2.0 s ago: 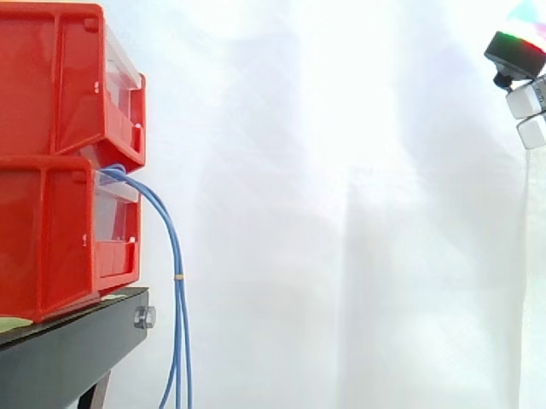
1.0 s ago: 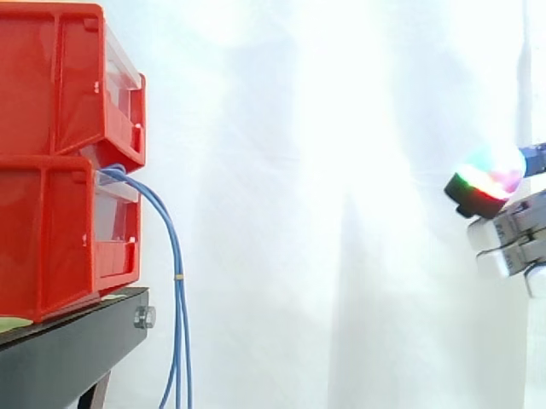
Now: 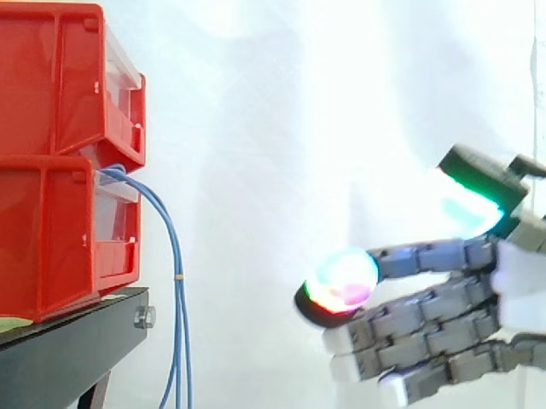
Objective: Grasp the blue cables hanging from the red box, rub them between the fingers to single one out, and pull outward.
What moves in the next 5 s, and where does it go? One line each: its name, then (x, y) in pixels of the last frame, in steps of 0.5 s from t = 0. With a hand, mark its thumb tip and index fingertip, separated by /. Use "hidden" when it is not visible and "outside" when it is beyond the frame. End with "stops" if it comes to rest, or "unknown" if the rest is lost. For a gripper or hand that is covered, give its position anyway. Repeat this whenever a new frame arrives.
blue cables: (174, 268) (174, 268) (173, 269) (173, 269) (173, 269) (174, 269) (174, 269) (177, 268) (183, 267) (184, 267) (187, 266)
five-fingered robot hand: (452, 210)/(336, 285) (359, 284)/(249, 350) (306, 350)/(195, 396) (301, 374)/(187, 407) (296, 348)/(181, 400) (288, 320)/(164, 376) (280, 292)/(147, 353) (273, 279)/(142, 341) (266, 285)/(151, 345) (263, 284)/(150, 342) (261, 278)/(149, 334)

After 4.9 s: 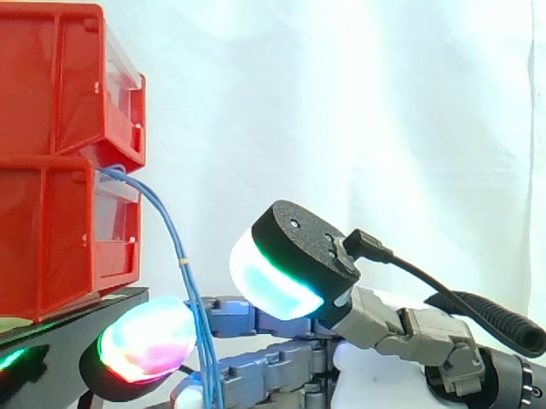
blue cables: (185, 267) (195, 262) (191, 262) (201, 259) (210, 256) (220, 250) (227, 246) (233, 244) (235, 240) (236, 235) (211, 262)
five-fingered robot hand: (260, 284)/(149, 339) (266, 257)/(150, 314) (278, 270)/(152, 333) (280, 254)/(166, 318) (282, 237)/(180, 303) (274, 227)/(194, 284) (267, 229)/(203, 273) (264, 238)/(207, 270) (267, 223)/(206, 262) (270, 202)/(205, 253) (243, 262)/(194, 299)

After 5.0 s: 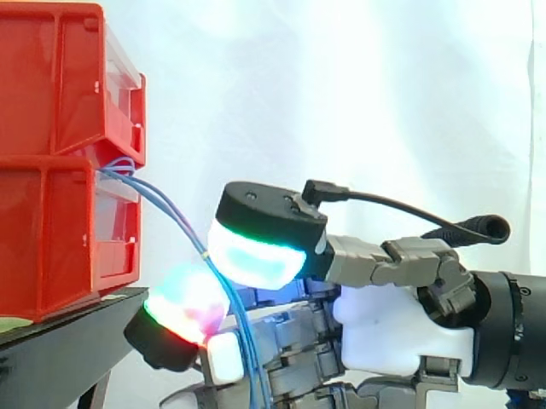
blue cables: (211, 262) (217, 253) (224, 243) (235, 233) (236, 232) (237, 233) (231, 239) (231, 241) (235, 239) (246, 234) (248, 232)
five-fingered robot hand: (243, 262)/(194, 299) (246, 247)/(197, 287) (249, 230)/(201, 270) (251, 210)/(206, 245) (254, 206)/(206, 243) (258, 211)/(206, 246) (265, 247)/(208, 264) (272, 264)/(205, 266) (270, 229)/(210, 263) (270, 240)/(222, 257) (270, 226)/(222, 254)

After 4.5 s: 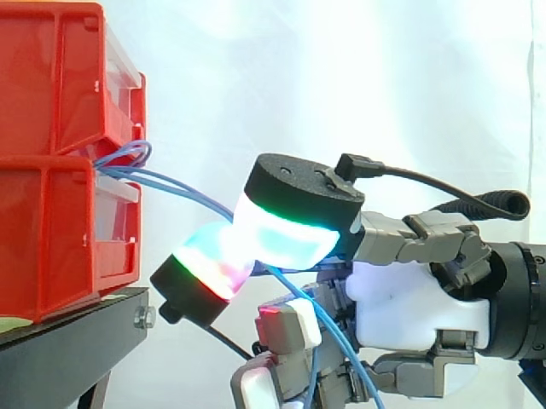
blue cables: (246, 234) (248, 232) (251, 229) (252, 229) (250, 231) (255, 225) (255, 226) (254, 231) (252, 235) (245, 240) (236, 247)
five-fingered robot hand: (270, 240)/(222, 257) (270, 226)/(222, 254) (270, 212)/(222, 251) (269, 203)/(221, 248) (267, 216)/(222, 247) (278, 215)/(230, 239) (271, 191)/(222, 244) (264, 206)/(220, 247) (272, 224)/(223, 253) (285, 245)/(231, 280) (299, 266)/(240, 322)

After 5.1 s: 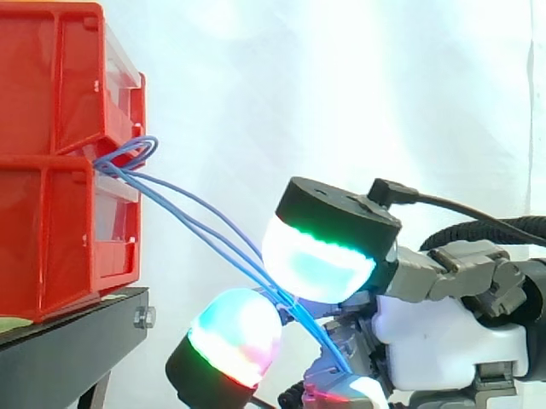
blue cables: (234, 248) (240, 243) (246, 238) (251, 235) (255, 233) (258, 232) (262, 229) (270, 222) (275, 217) (277, 219) (280, 219)
five-fingered robot hand: (302, 270)/(241, 330) (285, 238)/(228, 297) (274, 215)/(220, 269) (286, 230)/(234, 261) (288, 222)/(243, 259) (286, 214)/(247, 259) (299, 228)/(249, 246) (309, 213)/(254, 227) (292, 173)/(256, 225) (286, 192)/(255, 233) (293, 199)/(255, 236)

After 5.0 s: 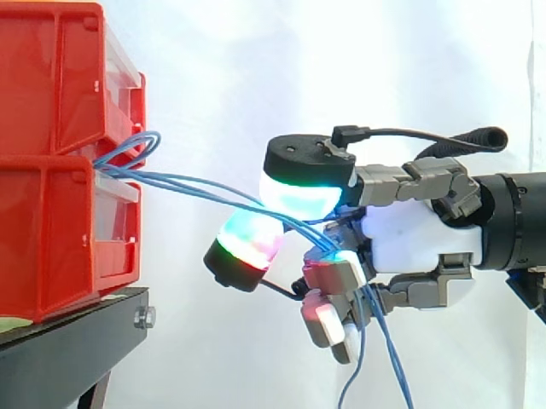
blue cables: (280, 219) (279, 219) (279, 219) (281, 221) (241, 237) (208, 238) (198, 243) (201, 246) stops
five-fingered robot hand: (293, 199)/(255, 236) (295, 202)/(256, 237) (297, 205)/(258, 238) (302, 210)/(264, 240) (340, 232)/(310, 262) (359, 242)/(327, 274) (378, 286)/(346, 316) (379, 303)/(344, 332) stops

